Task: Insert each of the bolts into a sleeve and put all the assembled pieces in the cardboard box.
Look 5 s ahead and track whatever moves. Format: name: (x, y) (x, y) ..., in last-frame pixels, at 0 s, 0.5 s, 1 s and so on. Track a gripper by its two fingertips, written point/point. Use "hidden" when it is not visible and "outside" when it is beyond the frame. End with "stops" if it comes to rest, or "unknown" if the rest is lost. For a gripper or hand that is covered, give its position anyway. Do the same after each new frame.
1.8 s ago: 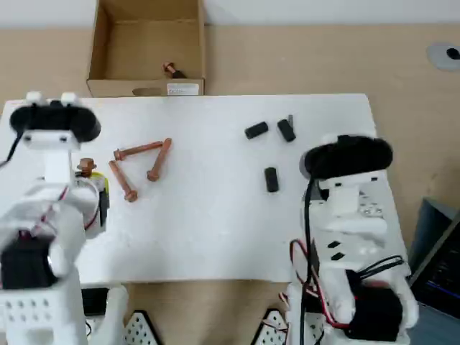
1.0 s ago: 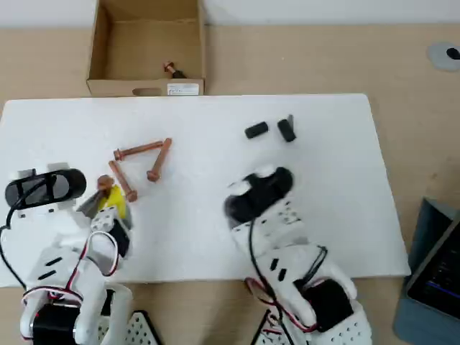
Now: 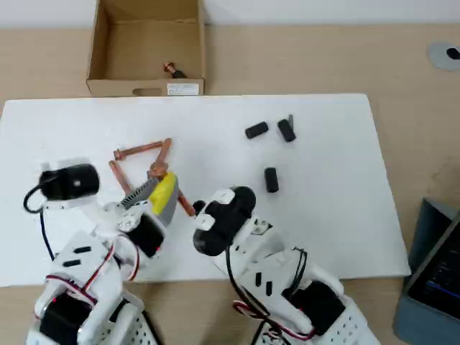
copper bolt: (173, 190) (179, 187) (181, 186) (184, 186) (187, 190) (195, 210) (204, 217) (212, 212) (226, 195) hidden hidden
left gripper: (158, 178)/(171, 172) (163, 173)/(175, 167) (167, 172)/(179, 167) (170, 173)/(182, 169) (174, 178)/(186, 174) (180, 200)/(195, 197) (164, 191)/(189, 192) (126, 177)/(136, 178) (102, 194)/(108, 193) (97, 209)/(103, 208) (96, 216)/(103, 214)
right gripper: (200, 218)/(211, 208) (200, 218)/(211, 208) (199, 218)/(211, 208) (199, 218)/(210, 208) (198, 219)/(210, 209) (197, 220)/(209, 210) (198, 219)/(210, 209) (205, 214)/(217, 205) (218, 196)/(231, 188) (217, 134)/(231, 127) (179, 49)/(192, 42)

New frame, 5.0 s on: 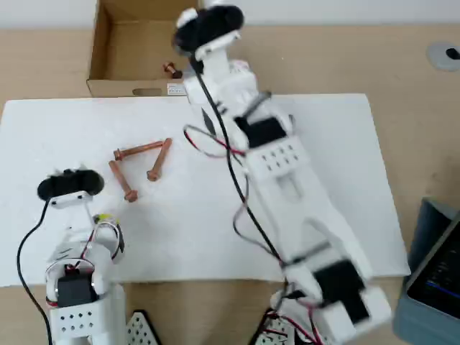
right gripper: (180, 50)/(193, 42) (164, 44)/(177, 37) (164, 57)/(176, 49) (165, 61)/(185, 47) (168, 47)/(189, 33) (181, 45)/(203, 31) (213, 61)/(236, 50) (246, 86)/(269, 78) (268, 146)/(290, 141) (264, 170)/(286, 165) (262, 182)/(283, 175)

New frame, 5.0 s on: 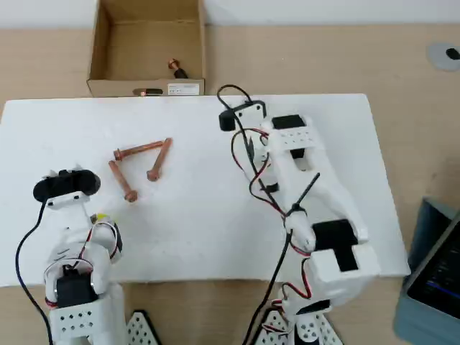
black sleeve: (271, 180) (272, 180) (274, 175) hidden (298, 177) (310, 183) (317, 185) (322, 186) (327, 187) stops
left gripper: (94, 216)/(101, 213) (94, 216)/(101, 213) (94, 216)/(101, 213) (94, 216)/(101, 213) (88, 206)/(94, 204) (78, 189)/(86, 185) (84, 177)/(94, 170) (96, 168)/(107, 158) (107, 159)/(119, 145) (117, 157)/(130, 142) (122, 158)/(133, 144)
right gripper: (262, 183)/(282, 176) (265, 181)/(280, 178) (267, 176)/(282, 173) (276, 163)/(291, 160) (289, 174)/(304, 171) (303, 183)/(318, 181) (310, 185)/(325, 184) (315, 185)/(330, 185) (320, 186)/(335, 186) stops

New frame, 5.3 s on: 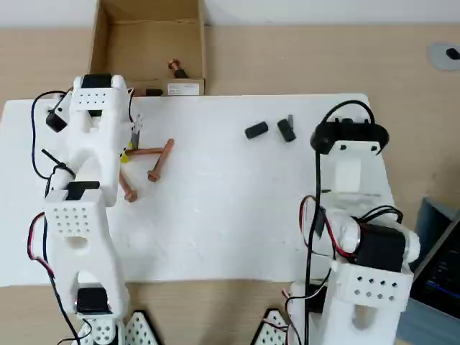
copper bolt: (139, 152) (139, 152) (136, 158) (132, 134) (129, 110) (126, 118) (132, 142) (141, 153) (151, 157) (160, 162) (160, 156)
black sleeve: (328, 187) (328, 187) (328, 187) (327, 186) (327, 185) (327, 183) (308, 175) (283, 175) (260, 181) (238, 187) (218, 200)
copper bolt: (161, 161) (161, 161) (172, 165) stops
left gripper: (124, 160)/(133, 147) (124, 160)/(132, 147) (126, 160)/(133, 149) (124, 131)/(132, 123) (121, 102)/(131, 97) (119, 106)/(131, 104) (127, 133)/(139, 131) (135, 148)/(148, 145) (141, 153)/(155, 148) (148, 158)/(161, 152) (148, 154)/(163, 147)
right gripper: (321, 186)/(336, 186) (321, 186)/(336, 186) (321, 186)/(336, 186) (320, 186)/(335, 185) (320, 185)/(335, 184) (319, 183)/(335, 182) (301, 177)/(316, 174) (275, 177)/(291, 173) (252, 184)/(268, 177) (229, 191)/(246, 182) (210, 205)/(226, 195)

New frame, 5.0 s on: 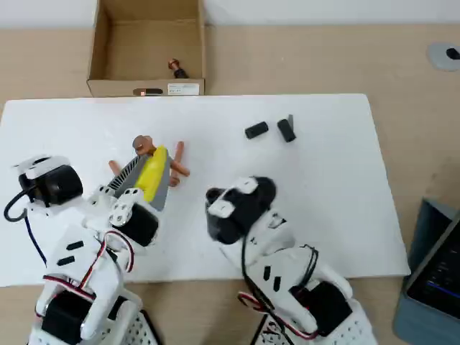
copper bolt: (160, 155) (173, 166) (184, 174) (183, 174) (194, 185) (204, 197) (212, 205) (224, 198) (259, 172) (233, 116) (208, 60)
left gripper: (147, 154)/(162, 147) (160, 163)/(175, 156) (171, 171)/(186, 164) (169, 169)/(184, 163) (178, 177)/(194, 173) (180, 182)/(203, 181) (176, 182)/(202, 184) (139, 173)/(146, 173) (94, 185)/(101, 184) (98, 193)/(105, 192) (102, 201)/(109, 200)
right gripper: (210, 205)/(226, 195) (206, 206)/(222, 194) (203, 206)/(218, 193) (203, 206)/(218, 193) (204, 205)/(218, 193) (204, 205)/(218, 193) (205, 204)/(219, 192) (215, 199)/(230, 187) (249, 174)/(265, 165) (226, 119)/(241, 110) (203, 64)/(218, 56)

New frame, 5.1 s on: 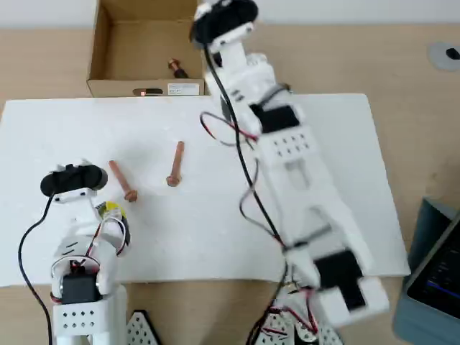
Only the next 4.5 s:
copper bolt: (201, 45) hidden hidden hidden hidden hidden (195, 73) stops
right gripper: (197, 49)/(211, 41) (180, 45)/(192, 37) (179, 59)/(190, 48) (182, 71)/(198, 54) (182, 62)/(199, 45) (189, 64)/(206, 47) (209, 80)/(228, 66) (236, 97)/(254, 86) (260, 113)/(279, 105) (277, 128)/(296, 121)

